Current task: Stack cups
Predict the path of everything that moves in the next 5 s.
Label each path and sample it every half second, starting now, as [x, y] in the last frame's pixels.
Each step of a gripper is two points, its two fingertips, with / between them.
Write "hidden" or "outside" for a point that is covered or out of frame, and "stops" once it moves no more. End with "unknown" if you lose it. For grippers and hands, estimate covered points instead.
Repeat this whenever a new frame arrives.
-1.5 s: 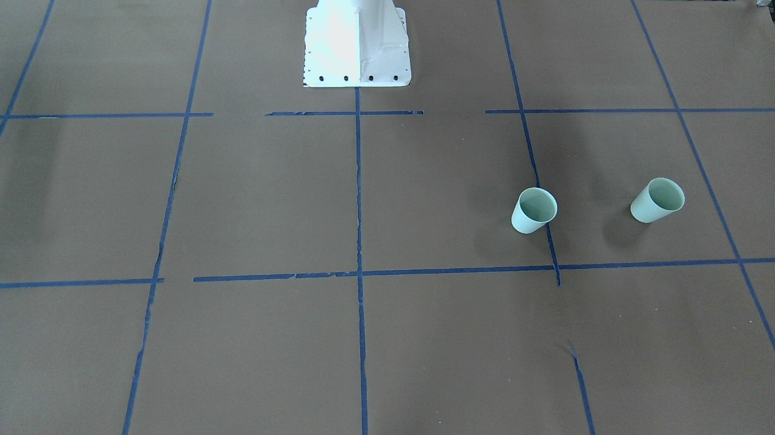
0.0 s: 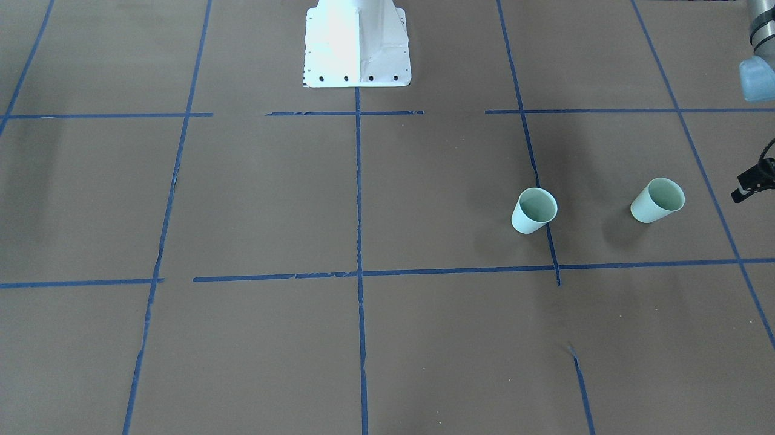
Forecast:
mint green cup: [658, 201] [658, 201] [658, 201] [658, 201] [653, 197] [644, 188] [629, 187] [598, 200] [561, 200] [557, 186] [551, 188]
robot's left gripper: outside/[734, 199] [734, 203]/[693, 204] [717, 198]/[677, 199] [701, 198]/[669, 198] [683, 198]/[670, 198] [665, 191]/[664, 191] [649, 182]/[648, 182] [613, 198]/[612, 198] [578, 195]/[577, 195] [574, 181]/[572, 181] [565, 182]/[564, 182]

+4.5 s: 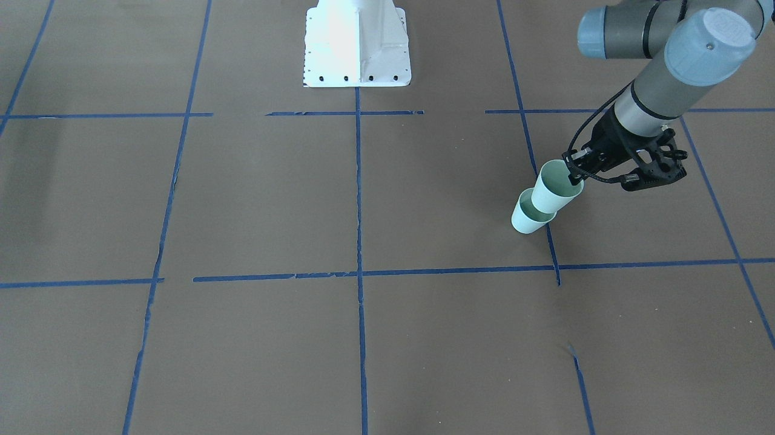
mint green cup: [557, 186] [551, 188] [548, 190] [547, 195] [541, 201] [536, 207] stops
robot's left gripper: [574, 181]/[573, 181] [565, 182]/[564, 182] [565, 185]/[564, 185] [565, 190]/[564, 190] [567, 191]/[564, 192] [585, 186]/[549, 192] [646, 196]/[599, 198] outside/[737, 198] outside outside outside

